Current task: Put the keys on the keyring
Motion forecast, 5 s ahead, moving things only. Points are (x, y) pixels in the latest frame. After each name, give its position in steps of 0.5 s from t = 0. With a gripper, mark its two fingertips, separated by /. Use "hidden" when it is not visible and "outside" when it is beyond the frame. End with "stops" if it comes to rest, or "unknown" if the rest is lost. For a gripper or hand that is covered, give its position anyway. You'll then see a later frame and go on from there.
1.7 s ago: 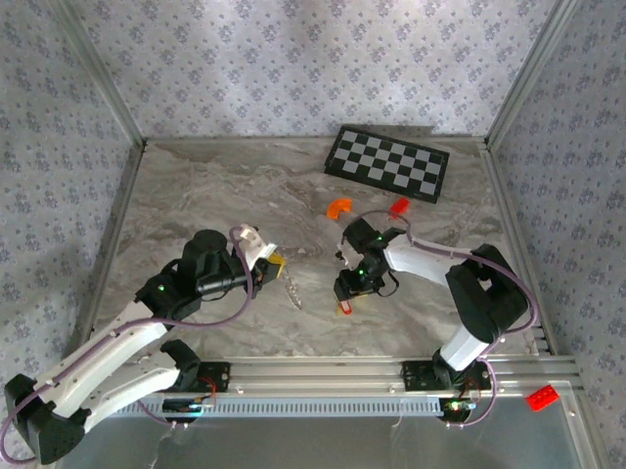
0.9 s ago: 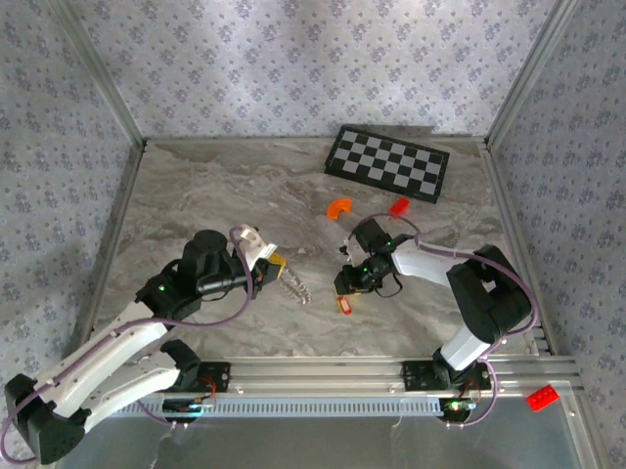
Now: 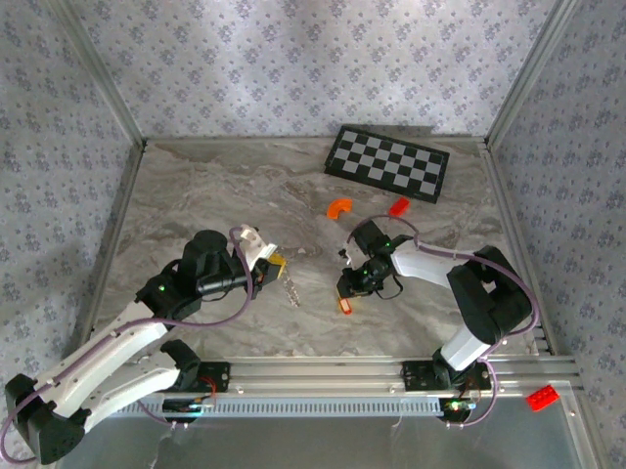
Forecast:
metal keyring holder with small rings: (290, 283) (290, 283) (291, 283) (294, 287) (295, 301) (295, 302) (297, 301) (298, 300) (299, 299) stops
key with red tag: (344, 305) (344, 305) (343, 305) (330, 294) (327, 292) (314, 295) (311, 291) (308, 287) stops
robot's left gripper: (283, 261)/(283, 261) (283, 261)/(283, 261) (283, 261)/(283, 261) (285, 267)/(285, 267) (290, 284)/(290, 284) (293, 285)/(293, 285) (295, 283)/(295, 283) (295, 283)/(295, 283) (295, 278)/(295, 278) stops
robot's right gripper: (340, 296)/(345, 296) (341, 297)/(344, 296) (342, 296)/(342, 296) (334, 291)/(334, 291) (330, 287)/(330, 286) (318, 287)/(318, 287) (315, 284)/(315, 284) (310, 283)/(310, 282) stops

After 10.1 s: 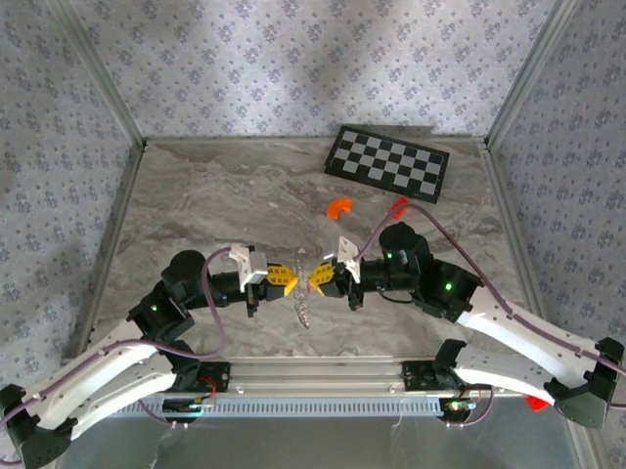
key with red tag: (308, 286) (309, 286) (320, 288) (332, 299) (344, 310) (347, 314) (345, 314) (343, 313) (343, 313) (344, 314) (335, 292)
robot's right gripper: (310, 281)/(310, 281) (311, 280)/(311, 280) (324, 283)/(324, 282) (345, 300)/(345, 300) (349, 302)/(350, 302) (346, 302)/(346, 302) (343, 302)/(343, 302) (337, 303)/(339, 301) (335, 303)/(337, 302) (339, 301)/(339, 301) (333, 282)/(333, 282)

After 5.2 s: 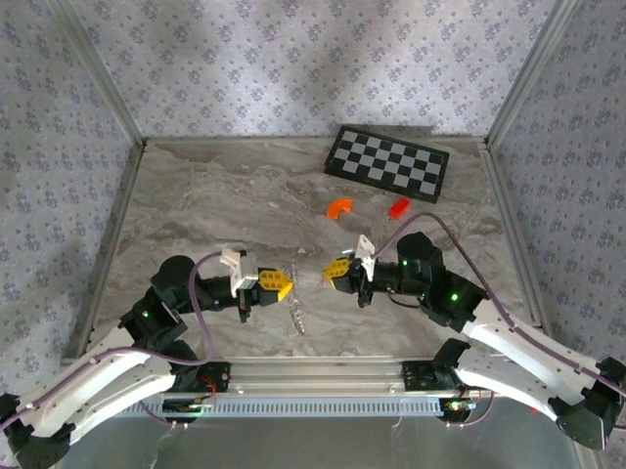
metal keyring holder with small rings: (294, 300) (299, 297) (302, 295) (302, 295) (305, 295) (304, 295) (303, 295) (301, 293) stops
key with red tag: (323, 279) (315, 283) (313, 282) (312, 283) (311, 283) (311, 279) (311, 278) stops
robot's left gripper: (293, 281)/(293, 281) (297, 277)/(297, 277) (299, 275)/(299, 275) (299, 275)/(299, 275) (300, 274)/(300, 274) (300, 273)/(300, 274) (299, 273)/(299, 273) (298, 269)/(298, 269) stops
robot's right gripper: (324, 274)/(324, 273) (316, 272)/(316, 272) (314, 278)/(314, 278) (312, 277)/(312, 277) (311, 277)/(311, 277) (311, 273)/(311, 273) (312, 269)/(312, 269) stops

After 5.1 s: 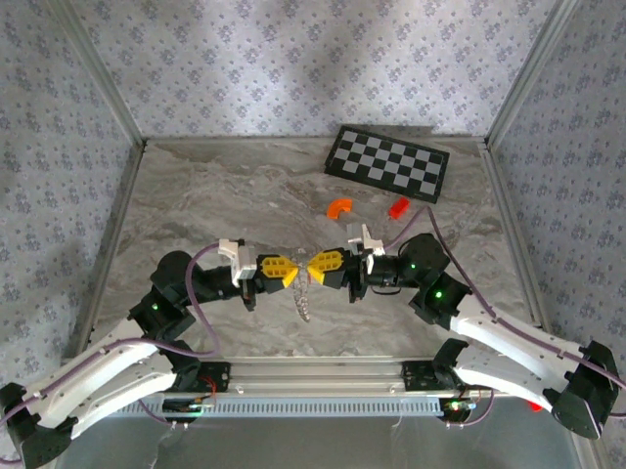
key with red tag: (308, 275) (308, 276) (308, 277) (308, 278) (308, 279) (307, 281) (307, 284) (308, 286) stops
robot's right gripper: (309, 267)/(309, 267) (308, 268)/(308, 268) (308, 269)/(308, 269) (308, 270)/(308, 270) (308, 271)/(308, 270) (306, 274)/(306, 274) (306, 278)/(306, 277) (307, 281)/(307, 281) stops

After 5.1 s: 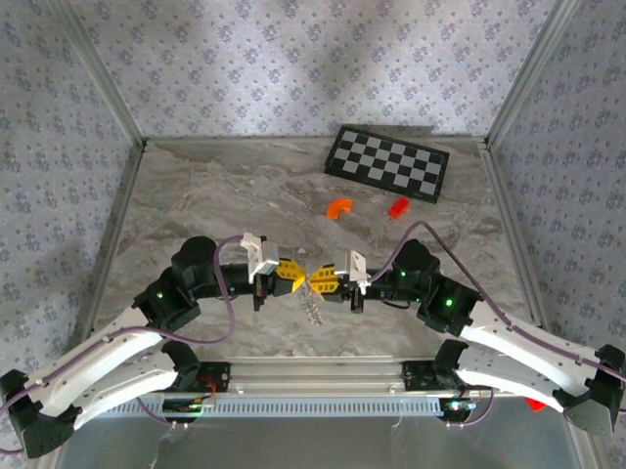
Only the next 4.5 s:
robot's right gripper: (310, 285)/(311, 281) (318, 288)/(321, 270) (313, 280)/(318, 256) (307, 281)/(310, 262) (308, 277)/(310, 265) (307, 281)/(310, 265) (311, 286)/(312, 269) (312, 280)/(313, 270) (312, 275)/(312, 275) (313, 269)/(313, 269)

